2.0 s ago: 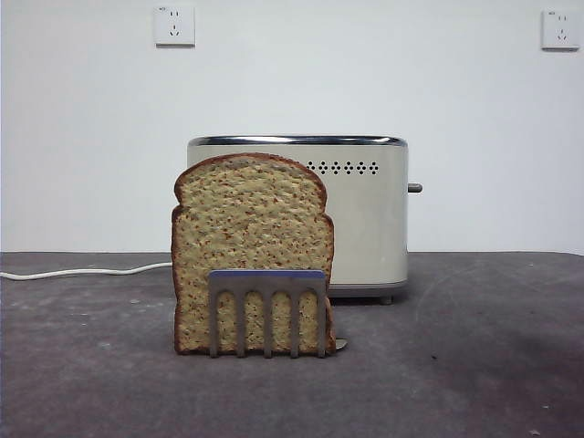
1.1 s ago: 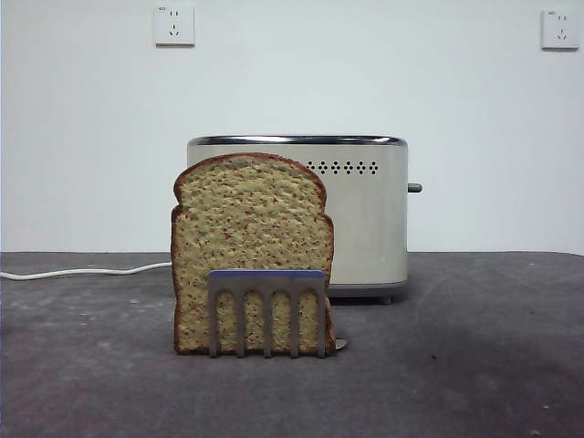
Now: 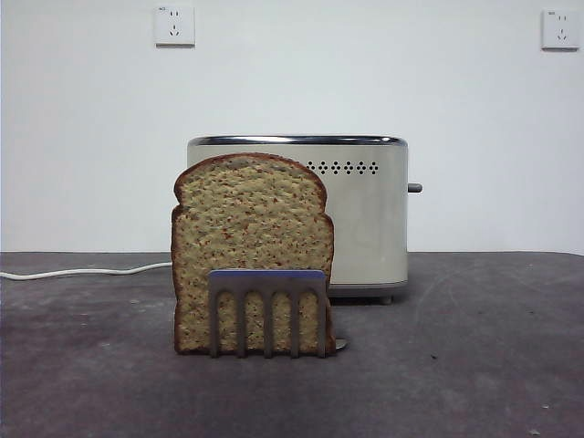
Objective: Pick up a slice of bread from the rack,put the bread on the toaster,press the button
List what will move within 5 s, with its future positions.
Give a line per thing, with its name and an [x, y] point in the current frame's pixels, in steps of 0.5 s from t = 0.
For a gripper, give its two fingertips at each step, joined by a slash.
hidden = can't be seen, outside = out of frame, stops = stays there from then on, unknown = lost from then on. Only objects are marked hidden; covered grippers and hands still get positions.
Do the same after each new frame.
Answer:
slice of bread: [253, 255] [253, 255] [253, 255] [253, 255] [264, 187] [277, 56] [282, 29] [292, 84] [291, 112] [299, 135] [296, 158]
left gripper: outside outside [230, 79]/[233, 54] [253, 198]/[259, 184] [266, 134]/[267, 127] [278, 38]/[279, 34] outside [292, 51]/[293, 48] [292, 81]/[292, 78] [304, 97]/[302, 94] [301, 86]/[299, 83]
right gripper: outside outside outside outside outside outside outside outside outside [561, 15]/[558, 12] [491, 62]/[490, 58]

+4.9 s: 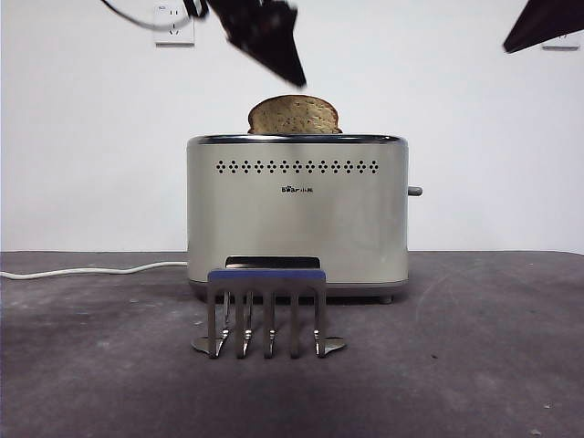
slice of bread: [296, 158] [296, 158] [296, 158] [296, 161] [296, 183] [295, 192] [295, 193] [294, 178] [292, 155] stops
gray toaster lever: [415, 192] [415, 192] [415, 192] [416, 195] [415, 216] [414, 229] [414, 231] [414, 214] [414, 189] stops
right gripper: [506, 50]/[505, 47] [432, 107]/[432, 104] [412, 151]/[412, 148] [410, 181]/[410, 178] [409, 208]/[409, 204] [408, 220]/[408, 216] [408, 222]/[408, 218] [427, 149]/[427, 145] outside outside outside

